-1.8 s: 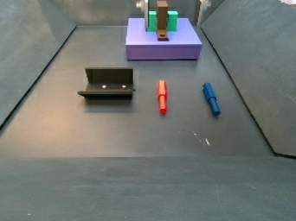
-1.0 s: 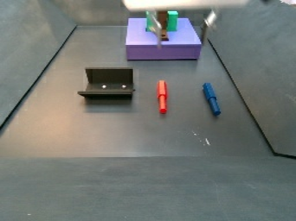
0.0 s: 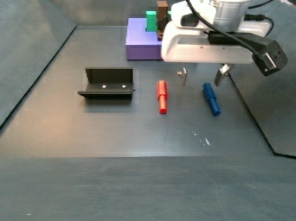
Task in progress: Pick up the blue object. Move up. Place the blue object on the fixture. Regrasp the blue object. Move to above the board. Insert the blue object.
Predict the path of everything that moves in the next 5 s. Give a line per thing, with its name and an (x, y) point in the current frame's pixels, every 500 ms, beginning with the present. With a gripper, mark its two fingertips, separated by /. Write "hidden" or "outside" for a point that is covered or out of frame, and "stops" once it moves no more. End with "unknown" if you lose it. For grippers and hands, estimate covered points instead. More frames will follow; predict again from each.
blue peg: (211, 98) (211, 98) (212, 98) (211, 97) (212, 97) (217, 90) (221, 80) (220, 77) (211, 62) (197, 54) (182, 46)
gripper: (182, 83)/(214, 84) (186, 88)/(217, 89) (198, 91)/(212, 91) (197, 90)/(211, 90) (197, 89)/(210, 89) (200, 89)/(214, 89) (206, 71)/(221, 71) (204, 69)/(219, 70) (195, 54)/(211, 54) (188, 32)/(204, 32) (173, 32)/(189, 32)

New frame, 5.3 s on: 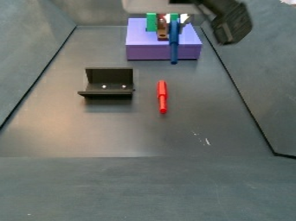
blue peg: (174, 41) (161, 44) (147, 46) (132, 50) (119, 61) (109, 67) (104, 72) stops
gripper: (163, 31)/(179, 31) (148, 36)/(164, 37) (138, 34)/(154, 35) (123, 37)/(139, 37) (110, 49)/(125, 49) (98, 55)/(113, 55) (94, 58)/(108, 58) (95, 60)/(110, 60) (87, 60)/(119, 61) (77, 41)/(112, 44) (67, 25)/(104, 29)

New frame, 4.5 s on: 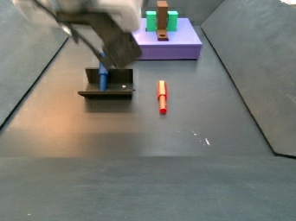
gripper: (77, 41)/(112, 44) (67, 25)/(104, 29) (70, 34)/(105, 38) (68, 41)/(102, 47) (67, 44)/(101, 50) (74, 45)/(106, 50) (76, 50)/(109, 52) (77, 55)/(110, 59) (80, 58)/(114, 61) (83, 64)/(116, 66) (85, 66)/(118, 68)

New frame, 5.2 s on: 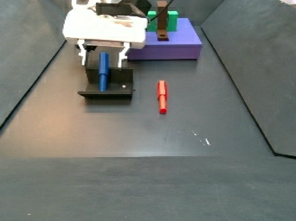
blue peg: (104, 72) (104, 72) (104, 72) (104, 72) (103, 62) (94, 30) (85, 1) hidden hidden hidden hidden
gripper: (85, 66)/(118, 68) (92, 69)/(113, 70) (95, 69)/(110, 70) (96, 69)/(111, 70) (97, 67)/(112, 68) (86, 24)/(104, 26) outside outside outside outside outside

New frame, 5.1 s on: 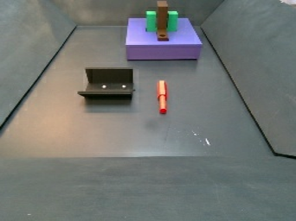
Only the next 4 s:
gripper: outside outside outside outside (152, 1)/(162, 1) (152, 1)/(163, 0) (152, 1)/(163, 0) (154, 3)/(164, 2) (153, 8)/(163, 8)

